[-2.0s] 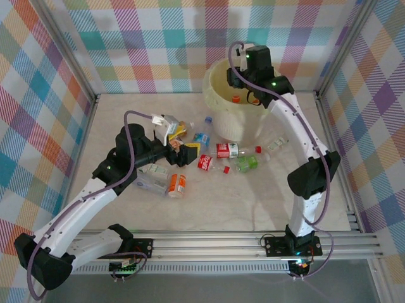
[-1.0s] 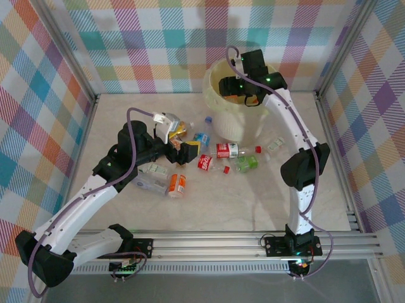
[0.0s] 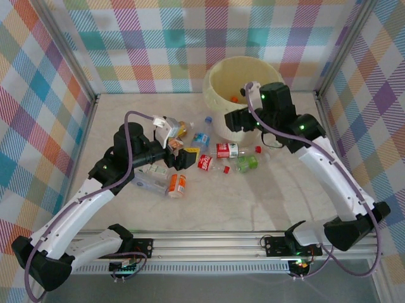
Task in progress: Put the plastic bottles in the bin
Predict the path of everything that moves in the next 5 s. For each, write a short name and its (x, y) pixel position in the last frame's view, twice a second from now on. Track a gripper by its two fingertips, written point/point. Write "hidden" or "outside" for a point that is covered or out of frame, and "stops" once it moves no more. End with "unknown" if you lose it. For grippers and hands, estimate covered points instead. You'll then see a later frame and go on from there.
robot's right gripper: (231, 110)/(250, 104) (243, 137)/(263, 137) (257, 142)/(276, 150) (252, 150)/(267, 161) (251, 151)/(263, 163) (247, 152)/(258, 164) (245, 149)/(256, 161) (256, 155)/(267, 167) (251, 151)/(262, 164) (247, 150)/(258, 163) (248, 150)/(258, 161)

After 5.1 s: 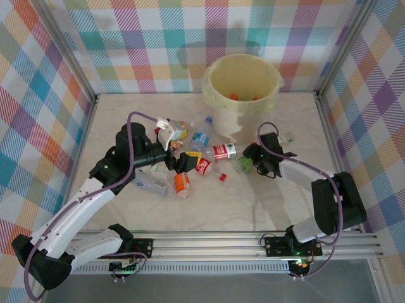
green-label plastic bottle: (250, 162) (251, 161) (251, 160) (251, 161) (254, 160) (266, 153) (278, 124) (274, 92) (252, 70) (238, 77) (231, 86)
robot's left gripper: (188, 134)/(201, 155) (189, 134)/(201, 156) (190, 135)/(202, 157) (190, 135)/(202, 158) (190, 136)/(202, 158) (189, 135)/(201, 158) (189, 135)/(201, 157) (185, 131)/(200, 152) (176, 125)/(195, 141) (176, 125)/(196, 139) (180, 126)/(199, 140)
robot's right gripper: (250, 150)/(260, 161) (252, 153)/(265, 163) (251, 147)/(263, 159) (249, 150)/(259, 161) (251, 152)/(261, 161) (265, 146)/(276, 152) (277, 119)/(290, 124) (275, 83)/(289, 86) (250, 60)/(264, 61) (232, 77)/(244, 76) (226, 85)/(239, 84)

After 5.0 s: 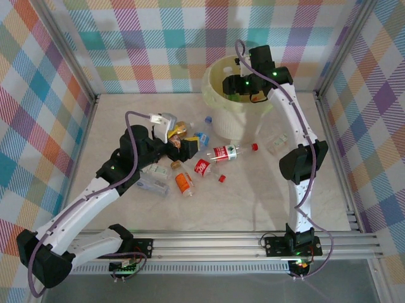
clear white-capped bottle: (281, 141) (281, 141) (281, 141) (281, 141) (281, 141) (281, 141) (281, 141) (281, 141) (280, 141) (290, 135) (298, 119)
robot's left gripper: (180, 126)/(199, 140) (181, 129)/(199, 143) (184, 132)/(201, 147) (193, 136)/(207, 154) (200, 144)/(214, 163) (196, 139)/(211, 159) stops
robot's right gripper: (226, 85)/(239, 84) (225, 85)/(241, 84) (237, 77)/(256, 76) (260, 106)/(280, 109) (277, 132)/(295, 140) (282, 131)/(299, 141) (280, 132)/(295, 143) (277, 130)/(291, 142) (279, 133)/(289, 142) (288, 128)/(297, 136) (301, 115)/(312, 123)

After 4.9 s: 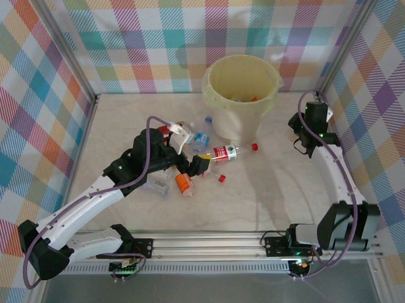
clear white-capped bottle: (302, 125) (281, 93) (260, 62) (251, 69) (248, 82) (249, 84) (248, 85) (237, 98) hidden (239, 100) (239, 100)
robot's left gripper: (196, 139)/(211, 158) (189, 135)/(207, 154) (189, 135)/(206, 154) (188, 134)/(205, 153) (188, 134)/(206, 153) (190, 135)/(207, 154) (190, 135)/(207, 154) (190, 135)/(207, 154) (189, 136)/(206, 156) (194, 143)/(206, 167) (196, 146)/(208, 169)
robot's right gripper: (300, 117)/(310, 125) (290, 94)/(303, 99) (261, 63)/(275, 63) (241, 73)/(253, 71) (247, 86)/(258, 86) (247, 84)/(258, 84) (245, 83)/(260, 83) (243, 80)/(261, 80) (236, 78)/(256, 75) (243, 123)/(263, 124) (243, 143)/(260, 153)

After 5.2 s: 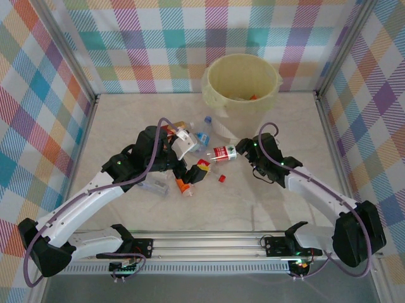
red-and-white-label water bottle: (231, 152) (231, 152) (231, 152) (231, 152) (231, 152) (236, 152) (256, 149) (278, 134) (281, 95) (252, 68) (237, 69)
robot's left gripper: (196, 146)/(208, 169) (196, 146)/(208, 169) (196, 146)/(208, 169) (197, 146)/(208, 169) (197, 146)/(208, 169) (197, 146)/(208, 169) (197, 146)/(208, 169) (191, 140)/(205, 163) (183, 133)/(201, 154) (178, 129)/(198, 148) (174, 128)/(196, 146)
robot's right gripper: (243, 143)/(258, 157) (238, 140)/(249, 157) (233, 142)/(241, 158) (232, 140)/(239, 156) (233, 141)/(237, 153) (239, 143)/(243, 153) (258, 139)/(266, 149) (278, 127)/(292, 133) (282, 84)/(300, 87) (251, 52)/(269, 50) (231, 60)/(246, 57)

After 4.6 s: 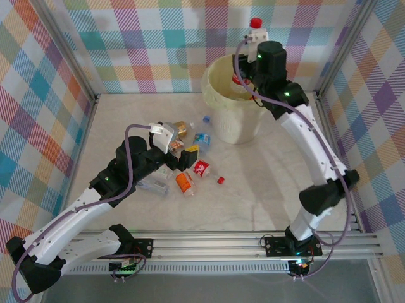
red-and-white-label water bottle: (246, 62) (234, 71) (232, 82) (226, 86) stops
robot's left gripper: (177, 129)/(197, 147) (174, 128)/(196, 145) (176, 130)/(197, 147) (176, 130)/(197, 148) (182, 136)/(199, 158) (189, 142)/(201, 167) (195, 148)/(205, 173) (195, 149)/(205, 173) (189, 145)/(201, 169) (175, 141)/(189, 167) (166, 153)/(180, 178)
robot's right gripper: (244, 50)/(260, 48) (230, 63)/(245, 60) (227, 73)/(244, 70) (225, 70)/(246, 67) (224, 81)/(245, 76) (216, 139)/(232, 129) (208, 161)/(222, 152) (200, 170)/(213, 160) (195, 170)/(207, 161) (190, 174)/(202, 167) (181, 180)/(193, 174)

